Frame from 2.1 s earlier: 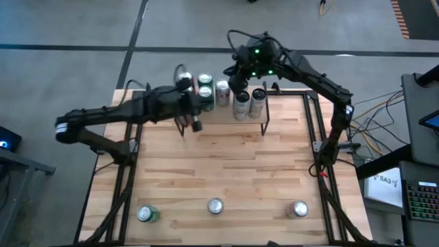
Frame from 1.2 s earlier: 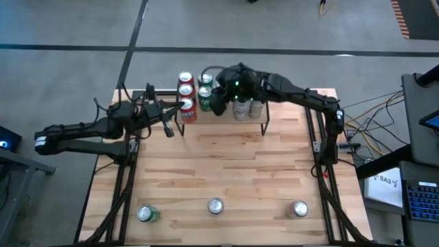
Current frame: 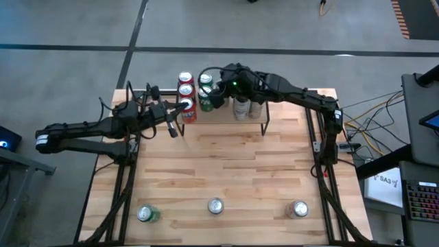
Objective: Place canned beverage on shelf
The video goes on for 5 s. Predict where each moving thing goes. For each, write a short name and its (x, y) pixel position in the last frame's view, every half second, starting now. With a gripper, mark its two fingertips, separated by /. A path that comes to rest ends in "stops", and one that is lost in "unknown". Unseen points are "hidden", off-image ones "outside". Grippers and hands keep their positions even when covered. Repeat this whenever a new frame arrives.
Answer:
robot's left gripper: (188, 103)/(188, 103) (193, 109)/(193, 109) (216, 92)/(216, 92) (219, 76)/(219, 76) (224, 78)/(224, 78) (225, 85)/(225, 85) stops
robot's right gripper: (218, 83)/(218, 83) (234, 65)/(234, 65) (250, 54)/(250, 54) (260, 44)/(260, 44) (260, 45)/(260, 45) stops

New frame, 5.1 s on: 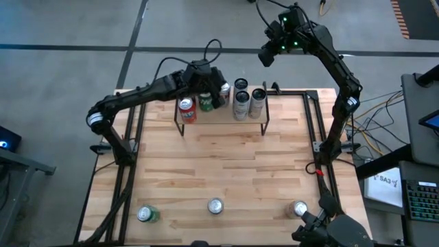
silver soda can with red lettering: (223, 95) (223, 96) (224, 100) (224, 102) (225, 104) (225, 106) stops
robot's left gripper: (226, 82)/(226, 82) (223, 86)/(223, 86) (225, 92)/(225, 92) (227, 87)/(227, 87) (227, 94)/(227, 94) (225, 97)/(225, 97) (223, 100)/(223, 100) (224, 102)/(224, 102) (224, 100)/(224, 100) (224, 101)/(224, 101) (211, 107)/(211, 107)
robot's right gripper: (261, 48)/(261, 48) (261, 48)/(261, 48) (261, 48)/(261, 48) (261, 48)/(261, 48) (261, 48)/(261, 48) (261, 48)/(261, 48) (261, 48)/(261, 48) (261, 48)/(261, 48) (261, 48)/(261, 48) (255, 58)/(255, 58) (253, 67)/(253, 67)

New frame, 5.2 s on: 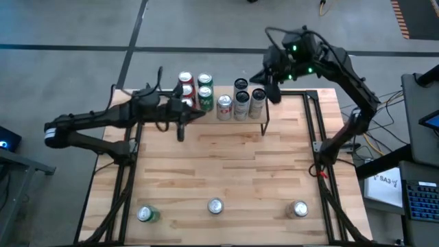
robot's left gripper: (206, 113)/(206, 113) (196, 121)/(196, 121) (201, 123)/(201, 123) (204, 138)/(204, 138) (203, 148)/(203, 148) (202, 162)/(202, 162) (200, 160)/(200, 160) stops
robot's right gripper: (250, 81)/(250, 81) (253, 120)/(253, 120) (260, 157)/(260, 157) (250, 168)/(250, 168) (236, 184)/(236, 184) (221, 202)/(221, 202) (216, 204)/(216, 204) (219, 212)/(216, 195) (218, 213)/(214, 194) (218, 215)/(212, 196) (216, 216)/(210, 198)

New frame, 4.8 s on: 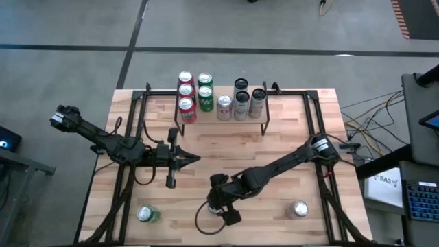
silver soda can: (215, 206) (215, 206) (217, 200) (215, 153) (215, 92) (233, 57) (229, 65) (226, 72) (223, 79) (223, 85) (222, 89)
robot's left gripper: (199, 158)/(199, 158) (199, 158)/(199, 158) (191, 151)/(191, 151) (184, 143)/(184, 143) (182, 131)/(182, 131) (181, 119)/(181, 119) stops
robot's right gripper: (217, 215)/(211, 197) (215, 214)/(210, 201) (218, 208)/(212, 194) (214, 163)/(211, 147) (212, 95)/(215, 79) (236, 55)/(244, 44) (230, 61)/(237, 52) (222, 71)/(228, 62) (219, 79)/(224, 70) (219, 83)/(224, 73) (217, 88)/(222, 79)

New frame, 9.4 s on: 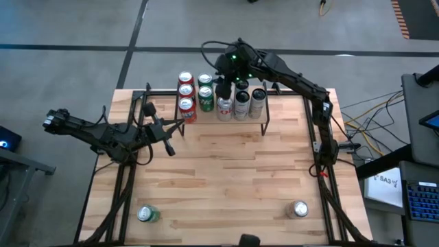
robot's left gripper: (184, 119)/(184, 119) (184, 119)/(184, 119) (186, 121)/(186, 121) (200, 115)/(200, 115) (215, 99)/(215, 99) (221, 86)/(221, 86) (225, 86)/(225, 86) (225, 87)/(225, 87) (223, 89)/(223, 89) stops
robot's right gripper: (213, 80)/(215, 74) (221, 83)/(221, 83) (222, 81)/(222, 81) (232, 91)/(232, 91) (242, 103)/(242, 103) (242, 107)/(242, 107) (249, 108)/(249, 108) stops

